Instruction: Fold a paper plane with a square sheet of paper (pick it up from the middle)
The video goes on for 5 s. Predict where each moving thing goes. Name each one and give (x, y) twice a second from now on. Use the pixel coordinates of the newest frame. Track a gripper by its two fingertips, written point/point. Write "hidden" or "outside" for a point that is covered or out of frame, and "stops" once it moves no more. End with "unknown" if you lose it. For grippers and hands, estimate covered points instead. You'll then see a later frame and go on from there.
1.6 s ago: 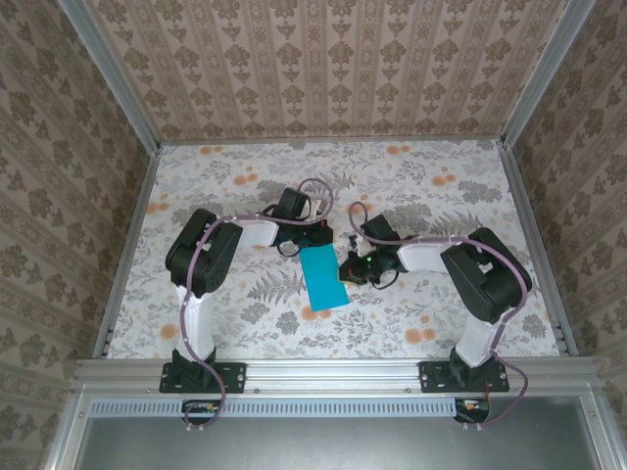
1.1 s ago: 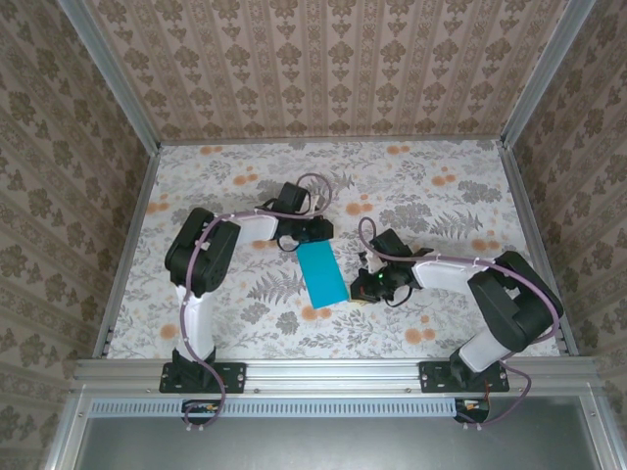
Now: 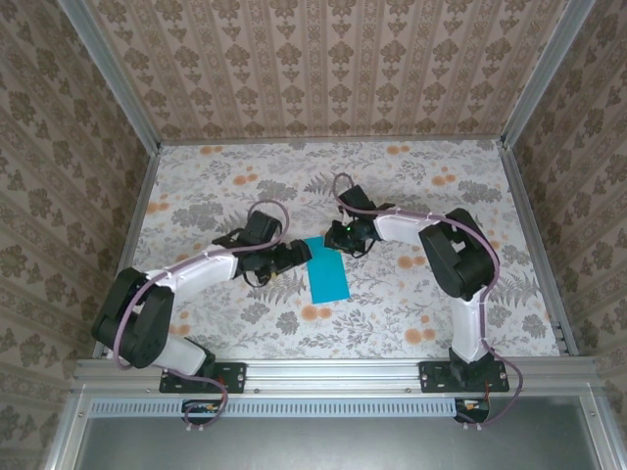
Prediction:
robot's left gripper: (278, 271)/(305, 257) (299, 290)/(319, 278) (307, 290)/(323, 279) (312, 288)/(321, 280) (314, 278)/(320, 273) (312, 273)/(312, 272) (302, 269)/(302, 269) (305, 272)/(309, 269) (313, 288)/(319, 285) (320, 279)/(325, 275) (323, 274)/(331, 268)
robot's right gripper: (328, 246)/(334, 248) (333, 245)/(339, 248) (334, 245)/(340, 248) (333, 244)/(338, 247) (332, 245)/(338, 248) (333, 247)/(339, 250) (330, 262)/(333, 263) (328, 271)/(330, 272) stops

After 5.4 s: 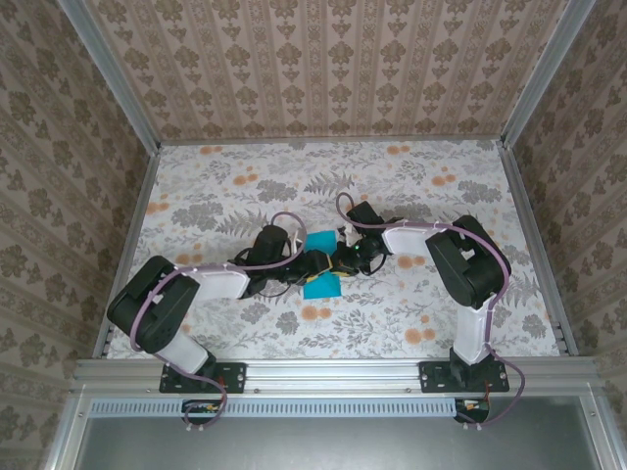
robot's right gripper: (330, 272)/(333, 273) (330, 269)/(334, 270) (340, 255)/(347, 260) (337, 264)/(345, 269) (333, 266)/(338, 269) (335, 265)/(335, 265) stops

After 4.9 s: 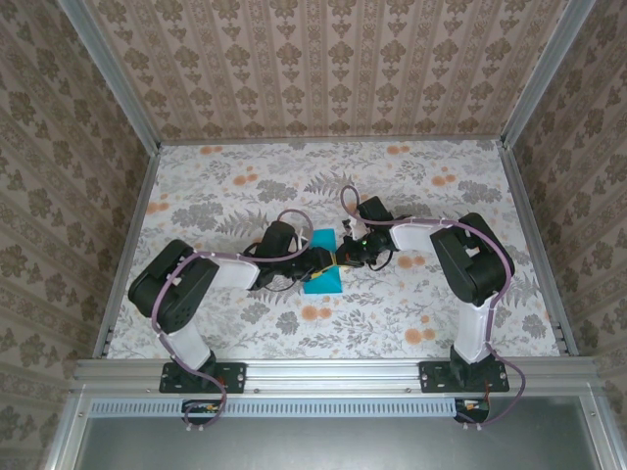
robot's left gripper: (326, 269)/(333, 263) (326, 270)/(333, 264) (324, 272)/(332, 266) (324, 272)/(332, 266) (322, 273)/(330, 267) (321, 273)/(326, 269) stops
robot's right gripper: (336, 263)/(337, 263) (336, 264)/(337, 264) (336, 263)/(336, 263) (335, 263)/(336, 264) (339, 255)/(346, 257) (336, 282)/(337, 282) (329, 283)/(329, 283) (331, 285)/(332, 285) (334, 286)/(334, 286) (344, 292)/(344, 292) (334, 285)/(334, 285)

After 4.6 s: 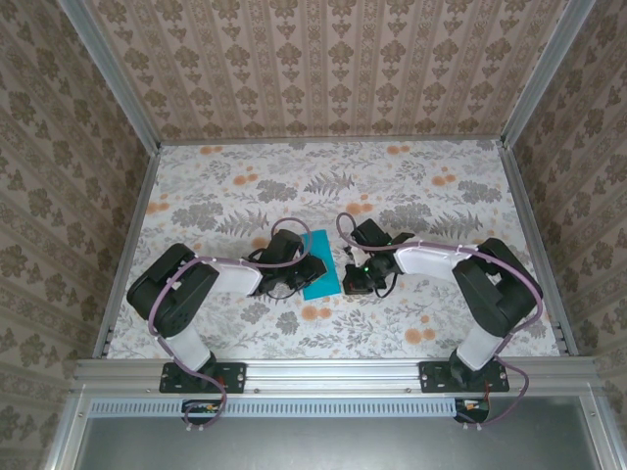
robot's left gripper: (320, 274)/(323, 271) (319, 274)/(322, 272) (323, 276)/(326, 275) (326, 280)/(327, 279) (315, 278)/(316, 277) (300, 268)/(301, 267) (317, 269)/(318, 269) (307, 270)/(308, 270) (286, 268)/(287, 267) (277, 267)/(289, 258) (284, 272)/(298, 261)
robot's right gripper: (346, 293)/(346, 293) (333, 287)/(334, 287) (334, 289)/(334, 289) (334, 289)/(334, 289) (334, 289)/(335, 289) (334, 289)/(335, 289) (334, 289)/(335, 289) (334, 289)/(335, 289) (334, 288)/(334, 288) (322, 253)/(336, 254) (318, 261)/(328, 261)

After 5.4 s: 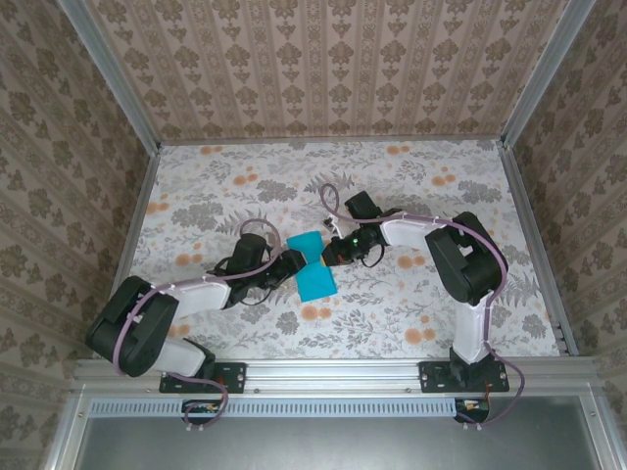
blue sheet of paper: (312, 265) (312, 261) (312, 261) (283, 246) (254, 231) (255, 232) (277, 242) (298, 253) (308, 252) (314, 249) (317, 248)
robot's left gripper: (291, 272)/(304, 262) (303, 268)/(313, 260) (309, 263)/(311, 261) (301, 245)/(302, 245) (259, 229)/(261, 229) (275, 244)/(277, 245) (307, 255)/(314, 257) (311, 258)/(329, 261) (327, 250)/(350, 251) (289, 231)/(319, 227) (253, 257)/(279, 242)
robot's right gripper: (322, 264)/(323, 264) (325, 257)/(326, 257) (328, 249)/(338, 252) (357, 224)/(377, 229) (369, 224)/(395, 230) (376, 223)/(403, 231) (378, 222)/(405, 231) (377, 224)/(401, 233) (373, 225)/(395, 234) (356, 228)/(378, 235) (298, 232)/(317, 232)

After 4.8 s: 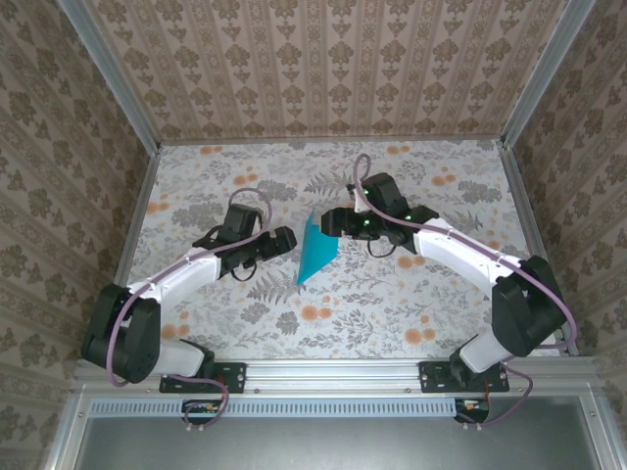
blue sheet of paper: (317, 247) (317, 250) (317, 252) (321, 255) (325, 257) (326, 257) (325, 257) (326, 257) (328, 259) (325, 261) (323, 260)
robot's left gripper: (263, 253)/(291, 241) (237, 265)/(263, 247) (235, 268)/(261, 250) (238, 269)/(264, 250) (251, 267)/(275, 253) (306, 258)/(315, 255) (314, 261)/(321, 259) (315, 263)/(321, 260) (321, 263)/(327, 261) stops
robot's right gripper: (322, 226)/(343, 228) (281, 247)/(300, 245) (294, 266)/(312, 262) (291, 277)/(308, 272) (312, 289)/(328, 280) (343, 256)/(363, 260) (342, 268)/(356, 273) (346, 276)/(352, 278) (351, 280)/(352, 280) (346, 278)/(346, 279) (334, 274)/(334, 274)

